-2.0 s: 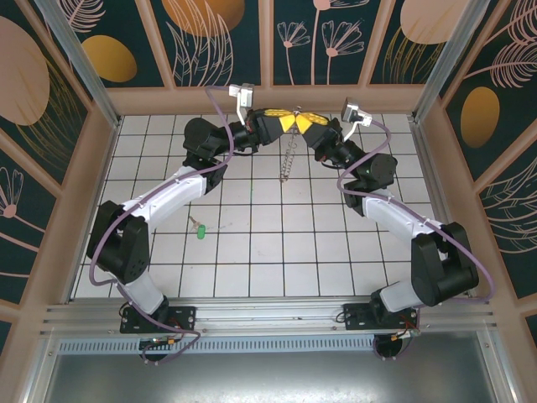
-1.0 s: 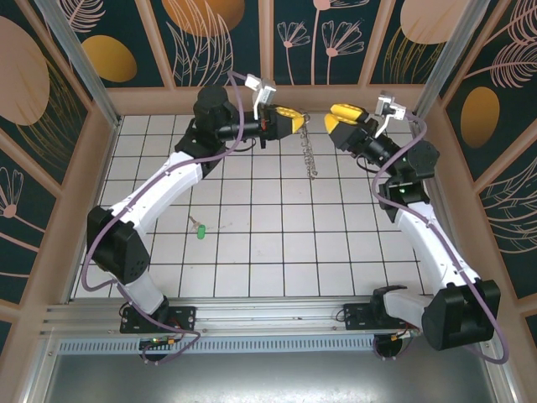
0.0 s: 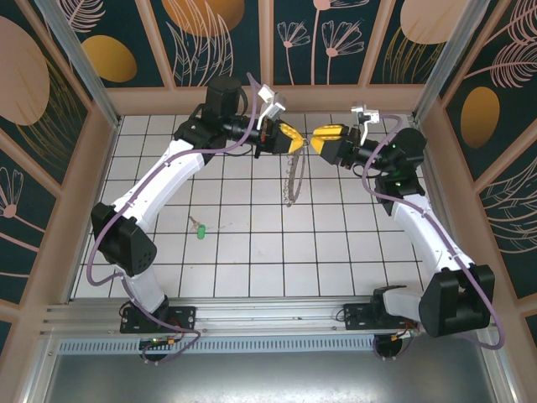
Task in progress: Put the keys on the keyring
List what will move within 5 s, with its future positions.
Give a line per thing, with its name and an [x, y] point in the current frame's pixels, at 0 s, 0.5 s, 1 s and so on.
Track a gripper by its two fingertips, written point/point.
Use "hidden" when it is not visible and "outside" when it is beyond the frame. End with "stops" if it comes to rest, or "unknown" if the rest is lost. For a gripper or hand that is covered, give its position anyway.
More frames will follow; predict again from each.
metal keyring holder with small rings: [295, 172] [303, 169] [295, 170] [309, 151] [297, 151] [295, 151] [298, 148] [301, 153] [304, 159] [294, 161] [294, 161]
robot's left gripper: [301, 141]/[301, 142] [301, 142]/[301, 142] [296, 136]/[297, 145] [289, 119]/[290, 126] [292, 117]/[291, 122] [297, 118]/[296, 123] [298, 119]/[297, 122] [301, 121]/[301, 121] [300, 128]/[300, 128] [299, 132]/[299, 132] [300, 134]/[300, 134]
robot's right gripper: [312, 139]/[314, 132] [305, 141]/[306, 139] [311, 138]/[311, 138] [316, 122]/[316, 122] [311, 115]/[311, 115] [304, 118]/[304, 118] [303, 118]/[303, 118] [308, 119]/[308, 113] [327, 132]/[332, 125] [320, 141]/[323, 137] [309, 142]/[311, 137]

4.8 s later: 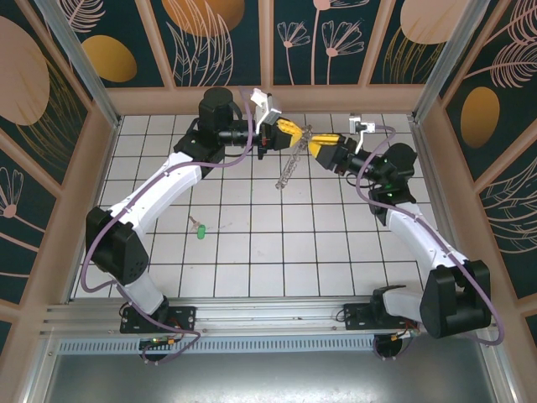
metal keyring holder with small rings: [294, 158] [296, 165] [297, 170] [299, 170] [301, 170] [302, 170] [301, 171] [304, 168] [305, 160] [301, 158] [300, 157]
robot's right gripper: [310, 143]/[313, 139] [306, 141]/[308, 136] [305, 139]/[306, 137] [305, 138]/[305, 138] [308, 138]/[308, 137] [310, 140]/[311, 137] [306, 139]/[306, 139] [313, 137]/[313, 136] [315, 132]/[315, 132] [310, 129]/[310, 129] [311, 127]/[311, 127]

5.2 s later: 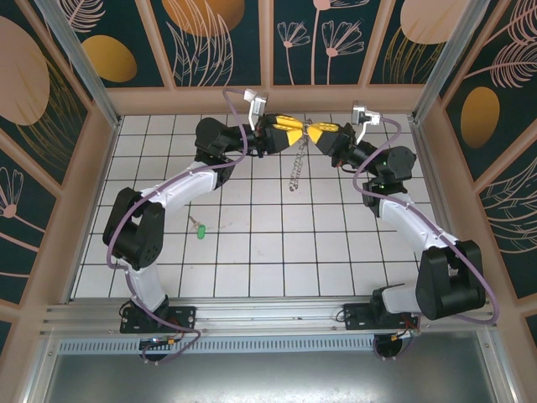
metal keyring holder with small rings: [300, 156] [304, 161] [299, 158] [295, 157] [281, 151] [264, 139] [245, 125] [231, 115] [228, 118] [222, 122] [226, 123]
key with green tag: [199, 228] [199, 228] [199, 228] [199, 228] [199, 228] [199, 229] [199, 230] [199, 230] [198, 230] [199, 229] [216, 226]
robot's left gripper: [301, 126]/[300, 132] [302, 128]/[302, 132] [303, 130]/[303, 132] [304, 130]/[304, 131] [287, 124]/[287, 124] [257, 111]/[257, 111] [224, 92]/[224, 92] [215, 91]/[215, 91] [216, 92]/[216, 92] stops
robot's right gripper: [310, 127]/[310, 127] [308, 128]/[309, 128] [308, 128]/[308, 128] [309, 129]/[311, 122] [317, 133]/[327, 127] [259, 193]/[274, 191] [211, 216]/[222, 211] [200, 227]/[209, 221] [197, 226]/[204, 222] [198, 223]/[198, 223] [219, 223]/[219, 223]

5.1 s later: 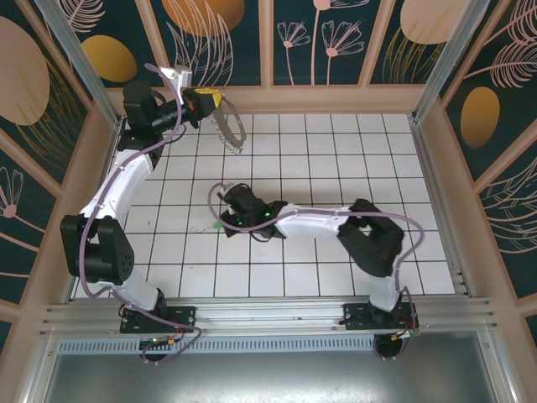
metal keyring holder with small rings: [227, 123] [235, 122] [243, 137] [250, 151] [250, 155] [249, 154] [248, 153] [252, 159] [260, 160] [269, 160] [281, 164]
key with green tag: [220, 225] [273, 225] [301, 237] [301, 237] [301, 237] [301, 237] [301, 237] [303, 227] [314, 183] [320, 164] [317, 164]
robot's left gripper: [218, 94]/[218, 94] [219, 95]/[219, 95] [244, 116]/[244, 116] [242, 123]/[242, 123] [242, 132]/[242, 132] [242, 131]/[242, 131] [243, 131]/[243, 131] [245, 132]/[245, 132] [254, 135]/[254, 135] [270, 142]/[270, 142] [283, 141]/[283, 141]
robot's right gripper: [225, 218]/[226, 218] [286, 222]/[286, 222] [308, 226]/[321, 228] [313, 232]/[323, 236] [306, 232]/[314, 236] [307, 236]/[312, 239] [307, 235]/[312, 237] [310, 233]/[310, 233] [320, 175]/[320, 175] [322, 153]/[322, 153] [323, 149]/[323, 149]

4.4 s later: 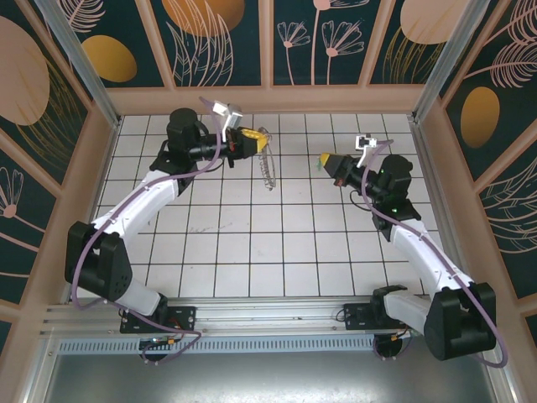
metal keyring holder with small rings: [267, 160] [279, 163] [290, 166] [293, 165] [295, 173] [299, 171] [298, 168] [299, 168] [298, 173] [291, 168] [294, 165]
key with green tag: [321, 164] [318, 164] [315, 164] [310, 166] [307, 156] [306, 155] [306, 156] [306, 154] stops
robot's left gripper: [265, 140]/[265, 140] [282, 141]/[282, 141] [288, 141]/[288, 141] [294, 145]/[294, 145] [297, 148]/[297, 148] [299, 150]/[299, 150] [299, 149]/[299, 149] [299, 148]/[299, 148] [299, 147]/[299, 147] stops
robot's right gripper: [322, 155]/[323, 155] [322, 150]/[322, 150] [318, 154]/[318, 154] [312, 156]/[312, 156] [310, 146]/[310, 146] [307, 144]/[307, 144] [307, 144]/[307, 144] [310, 143]/[311, 143] [309, 148]/[309, 148] [304, 149]/[304, 149] [312, 148]/[314, 145]

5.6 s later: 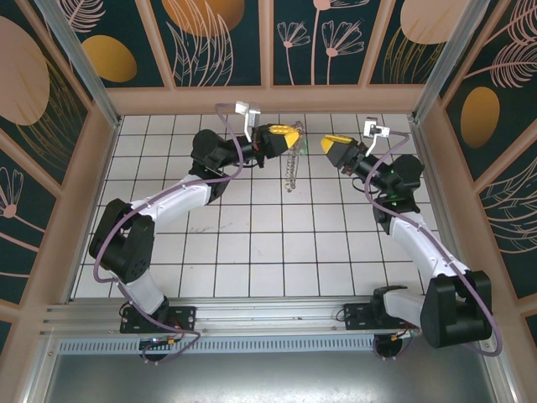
robot's right gripper: [323, 139]/[325, 137] [312, 138]/[314, 133] [306, 136]/[306, 136] [301, 139]/[301, 139] [310, 142]/[310, 141] [316, 137]/[318, 132] [310, 134]/[312, 129] [307, 131]/[307, 131] [302, 133]/[302, 133] [305, 138]/[306, 135] [310, 134]/[312, 129]

